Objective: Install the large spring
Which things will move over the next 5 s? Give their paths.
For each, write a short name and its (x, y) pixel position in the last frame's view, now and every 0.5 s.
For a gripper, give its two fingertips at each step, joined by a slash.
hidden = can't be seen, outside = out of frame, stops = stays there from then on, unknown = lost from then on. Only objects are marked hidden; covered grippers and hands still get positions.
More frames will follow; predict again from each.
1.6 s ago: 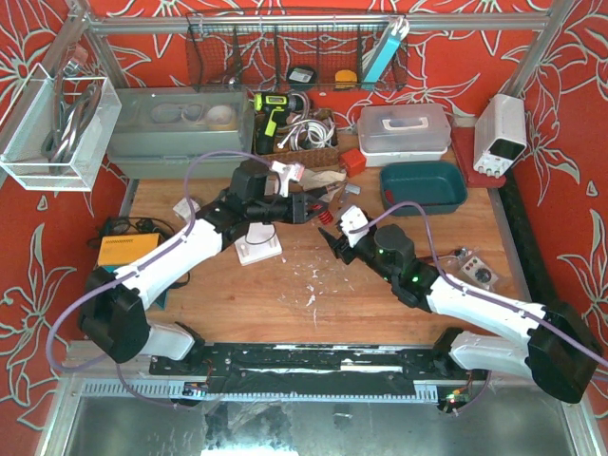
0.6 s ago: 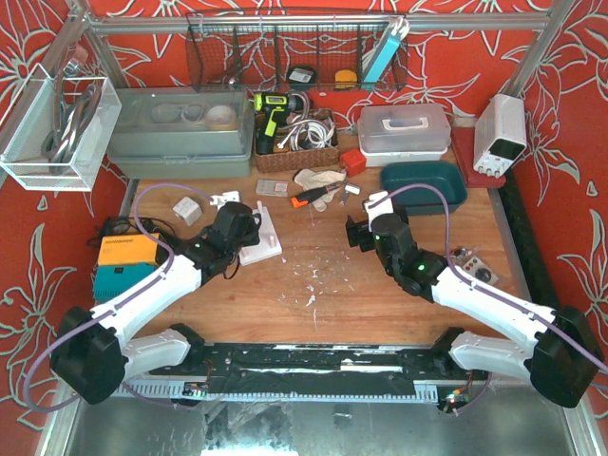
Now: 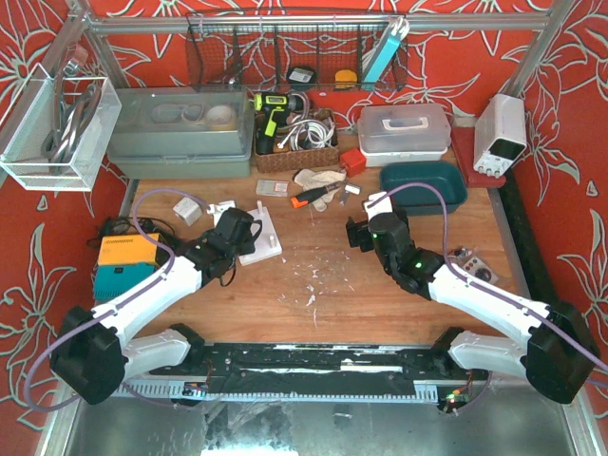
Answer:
robot's left gripper: (232, 233)/(243, 231) (233, 241)/(243, 238) (231, 241)/(247, 238) (235, 224)/(268, 217) (272, 232)/(301, 238) (268, 231)/(297, 241) (268, 232)/(298, 242) (264, 229)/(293, 236) (270, 237)/(300, 242) (270, 216)/(305, 221) (272, 209)/(307, 216)
robot's right gripper: (351, 218)/(387, 208) (352, 218)/(388, 208) (352, 218)/(388, 208) (362, 213)/(398, 210) (404, 178)/(428, 189) (412, 177)/(434, 179) (409, 181)/(430, 177) (409, 174)/(430, 173) (403, 197)/(422, 194) (397, 179)/(413, 177) (388, 193)/(400, 193)

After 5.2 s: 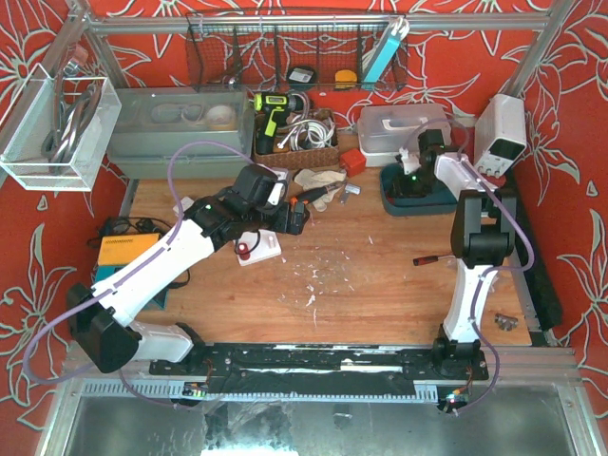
red coil spring: (389, 197) hidden hidden hidden (352, 171) (341, 189) (336, 197) (335, 199) (330, 194) hidden hidden
robot's left gripper: (272, 208)/(307, 215) (271, 211)/(306, 217) (267, 209)/(303, 215) (268, 206)/(297, 206) (288, 199)/(308, 196) (311, 186)/(327, 176) (331, 198)/(343, 189) (334, 200)/(340, 196) (330, 196)/(336, 193) (292, 165)/(302, 165) (256, 185)/(265, 184)
robot's right gripper: (388, 196)/(400, 196) (389, 202)/(400, 202) (392, 200)/(401, 200) (400, 176)/(410, 176) (357, 181)/(366, 176) (336, 209)/(345, 201) (333, 211)/(342, 203) (332, 211)/(340, 203) (333, 219)/(353, 203) (359, 239)/(391, 223) (365, 245)/(399, 231)

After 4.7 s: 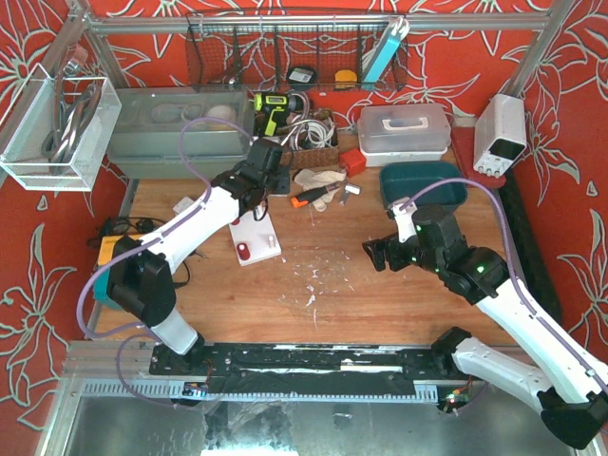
robot's left gripper: (271, 173)/(281, 173) (255, 185)/(264, 185) (251, 188)/(260, 186) (253, 196)/(263, 195) (250, 197)/(267, 196) (248, 194)/(275, 188) (261, 223)/(293, 219) (267, 213)/(300, 217) (271, 207)/(305, 214) stops
robot's right gripper: (365, 244)/(398, 229) (364, 246)/(398, 231) (368, 242)/(403, 227) (369, 242)/(404, 227) (368, 241)/(403, 225) (371, 212)/(409, 204) (403, 185)/(430, 196) (435, 183)/(449, 192) (429, 197)/(442, 207) (411, 184)/(424, 196) (436, 180)/(452, 193)

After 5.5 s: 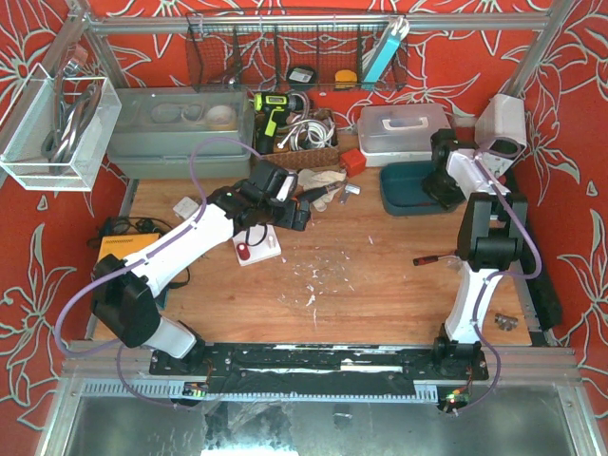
red coil spring: (427, 205) (421, 208) (424, 207) (424, 207) (423, 208) (412, 200) (407, 194) (392, 188) (365, 214) (356, 218) (348, 218)
teal plastic tray: (423, 188) (409, 194) stops
robot's left gripper: (275, 208)/(309, 215) (275, 208)/(309, 215) (275, 207)/(309, 215) (275, 207)/(309, 215) (275, 207)/(309, 214) (275, 206)/(309, 214) (280, 204)/(314, 209) (276, 199)/(311, 197) (311, 198)/(324, 197) (336, 216)/(352, 218) (346, 219)/(360, 221)
robot's right gripper: (434, 198)/(447, 209) (438, 203)/(440, 205) (436, 192)/(447, 198) (426, 188)/(441, 198) (413, 199)/(428, 208) (411, 197)/(420, 202) (408, 189)/(417, 194) (380, 174)/(390, 174) (357, 221)/(365, 212) (346, 226)/(353, 216) (342, 227)/(349, 216)

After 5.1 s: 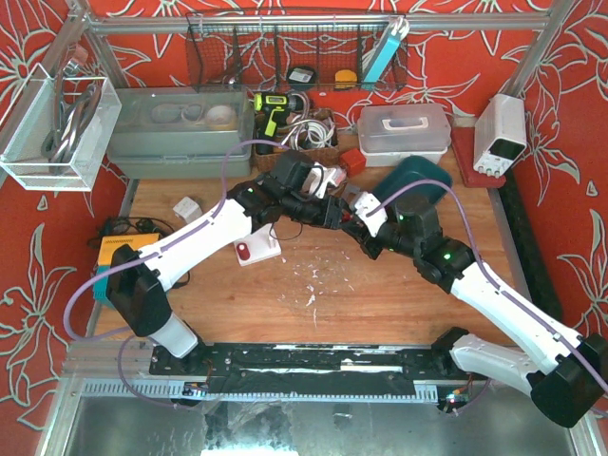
red coil spring: (346, 218) (343, 219) (339, 225) hidden hidden hidden hidden (272, 243) stops
robot's left gripper: (346, 220)/(359, 222) (347, 223)/(354, 223) (320, 211)/(328, 211) (276, 212)/(286, 214) (265, 223)/(275, 224) (264, 230)/(274, 232) (262, 230)/(278, 232) (258, 209)/(290, 213) (263, 183)/(298, 187) (205, 172)/(242, 168) (201, 208)/(236, 208)
robot's right gripper: (342, 227)/(349, 217) (342, 229)/(349, 219) (347, 252)/(371, 221) (366, 262)/(394, 236) (366, 262)/(395, 237) (367, 261)/(396, 236) (367, 259)/(397, 234) (373, 233)/(409, 216) (405, 199)/(442, 193) (422, 202)/(460, 202) (423, 215)/(459, 215)

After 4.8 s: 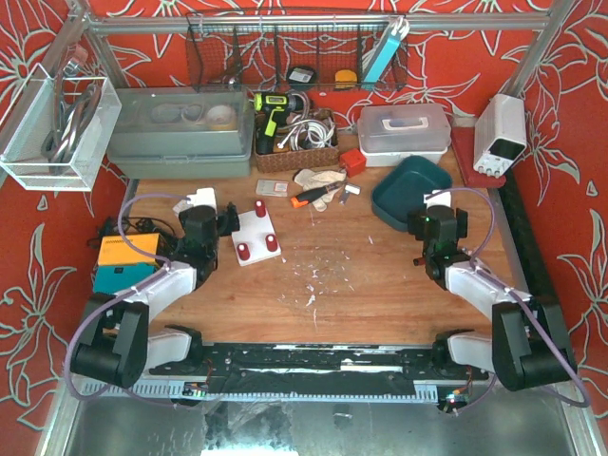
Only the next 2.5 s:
robot's left gripper: (195, 207)/(230, 203) (204, 202)/(239, 203) (198, 219)/(232, 218) stops

